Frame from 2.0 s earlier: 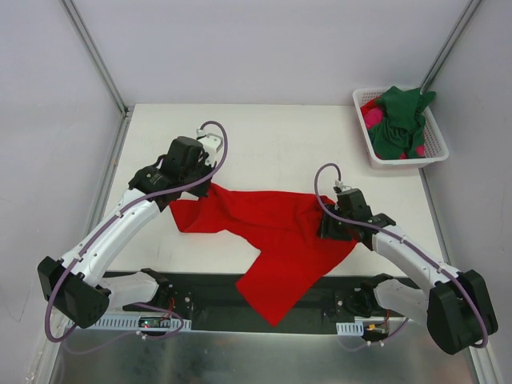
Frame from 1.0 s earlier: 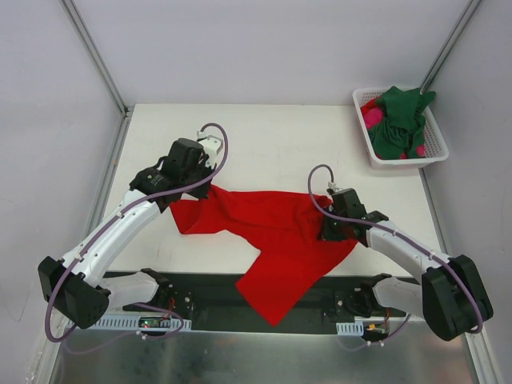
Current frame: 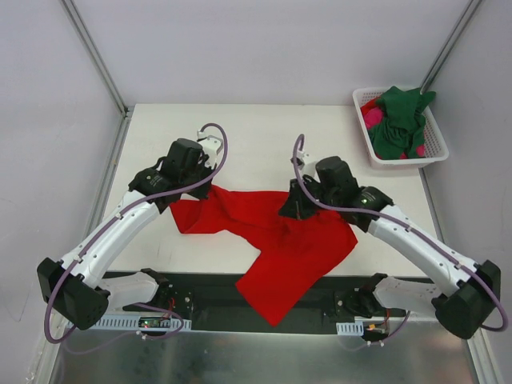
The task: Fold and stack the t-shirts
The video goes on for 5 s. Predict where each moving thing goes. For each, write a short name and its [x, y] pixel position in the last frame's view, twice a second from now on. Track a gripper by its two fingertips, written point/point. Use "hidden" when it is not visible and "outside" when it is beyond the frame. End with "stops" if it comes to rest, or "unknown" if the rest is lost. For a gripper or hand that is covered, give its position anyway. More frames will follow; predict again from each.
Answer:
robot's right gripper: [279, 213]/[279, 213] [247, 244]/[263, 233] [274, 242]/[293, 233] [280, 253]/[295, 247] [269, 267]/[282, 261] [271, 261]/[283, 257] [272, 260]/[283, 257] [271, 261]/[282, 257] [271, 259]/[277, 257] [274, 258]/[274, 258] [279, 241]/[279, 241]

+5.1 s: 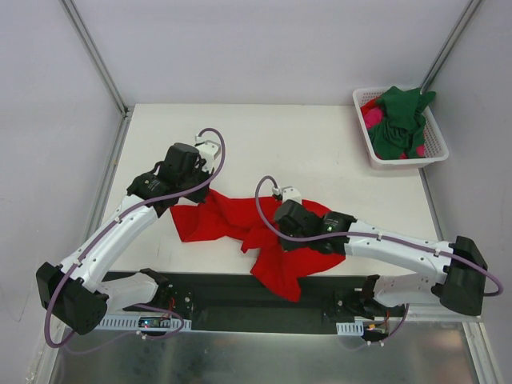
red t-shirt: [268, 235] [271, 236] [271, 236] [270, 236] [270, 236] [270, 236] [270, 236] [270, 236] [270, 236] [270, 235] [277, 231]
robot's right gripper: [280, 241]/[281, 241] [278, 263]/[281, 262] [271, 263]/[276, 260] [275, 261]/[275, 261] [273, 249]/[274, 248] [273, 250]/[276, 248] [272, 251]/[276, 249] [273, 252]/[277, 250] [275, 254]/[275, 254] [282, 243]/[282, 243] [329, 187]/[329, 187]

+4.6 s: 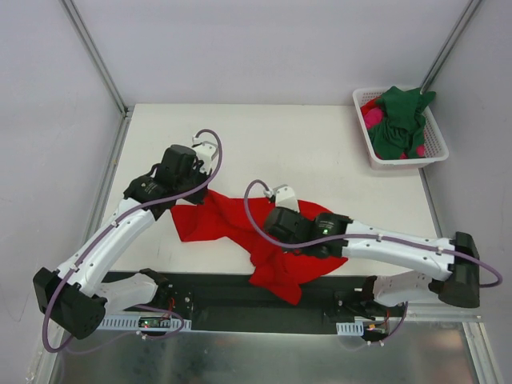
red t-shirt: [270, 235] [279, 230] [291, 223] [266, 226] [272, 214] [288, 196] [282, 186] [276, 184] [298, 207] [297, 246] [276, 259]
robot's left gripper: [207, 192]/[207, 192] [204, 189]/[204, 189] [187, 171]/[187, 171] [133, 182]/[133, 182] [168, 162]/[168, 162] [184, 137]/[184, 137] [188, 128]/[188, 128] [188, 127]/[188, 127] [173, 143]/[173, 143] [73, 225]/[73, 225] [205, 141]/[205, 141]
robot's right gripper: [284, 237]/[284, 237] [339, 181]/[339, 181] [400, 151]/[400, 151] [428, 159]/[428, 159] [393, 99]/[393, 99] [396, 67]/[396, 67] [353, 52]/[353, 52] [355, 57]/[355, 57] [391, 91]/[391, 91] outside [371, 97]/[371, 97]

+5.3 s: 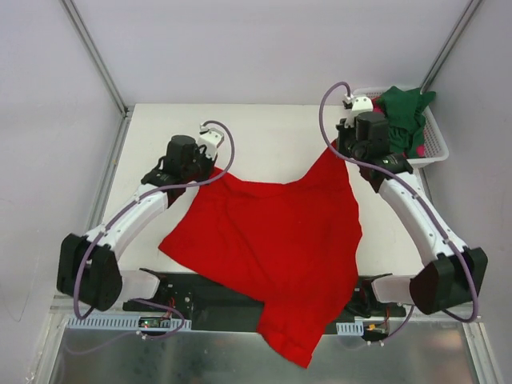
red t-shirt: [277, 244] [271, 232] [266, 221] [266, 221] [270, 226] [276, 233] stops
robot's left gripper: [213, 169]/[213, 169] [196, 158]/[196, 158] [190, 145]/[190, 145] [193, 157]/[193, 157] [191, 171]/[191, 171] [198, 221]/[202, 222] [195, 222]/[215, 224] [206, 224]/[216, 223] [198, 218]/[209, 216] [192, 214]/[202, 211] [192, 219]/[202, 216]
robot's right gripper: [338, 141]/[338, 141] [335, 127]/[335, 127] [344, 121]/[344, 121] [346, 120]/[346, 120] [345, 121]/[345, 121] [346, 122]/[346, 122] [346, 124]/[346, 124] stops

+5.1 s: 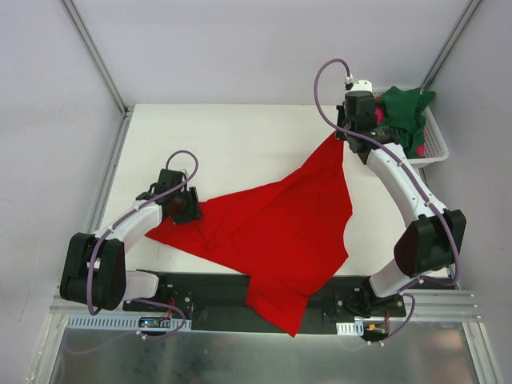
red t-shirt: [277, 234] [277, 234] [277, 234] [277, 233] [273, 229] [270, 221] [277, 225] [283, 233] stops
robot's left gripper: [192, 219]/[202, 217] [194, 220]/[204, 217] [196, 219]/[203, 217] [201, 219]/[201, 219] [199, 182]/[199, 182] [187, 161]/[187, 161] [188, 168]/[188, 168] [205, 220]/[205, 220] [212, 248]/[217, 246] [211, 248]/[217, 245] [207, 256]/[213, 253]
robot's right gripper: [345, 128]/[345, 128] [345, 129]/[345, 129] [345, 130]/[345, 130] [345, 130]/[345, 130] [350, 131]/[350, 131] [369, 125]/[369, 125] [377, 126]/[377, 126] [367, 134]/[367, 134] [359, 138]/[359, 138] stops

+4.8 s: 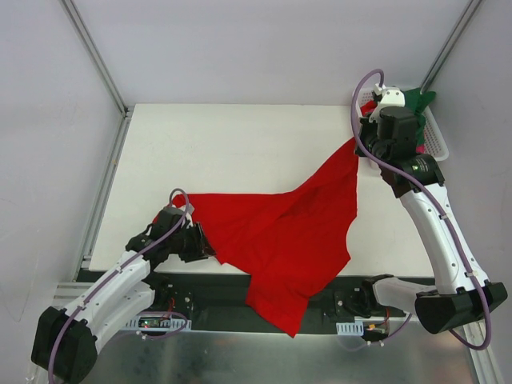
robot's left gripper: [209, 255]/[215, 252] [209, 254]/[215, 252] [212, 253]/[217, 251] [214, 253]/[219, 251] [218, 252]/[218, 252] [222, 215]/[222, 215] [216, 262]/[217, 261] stops

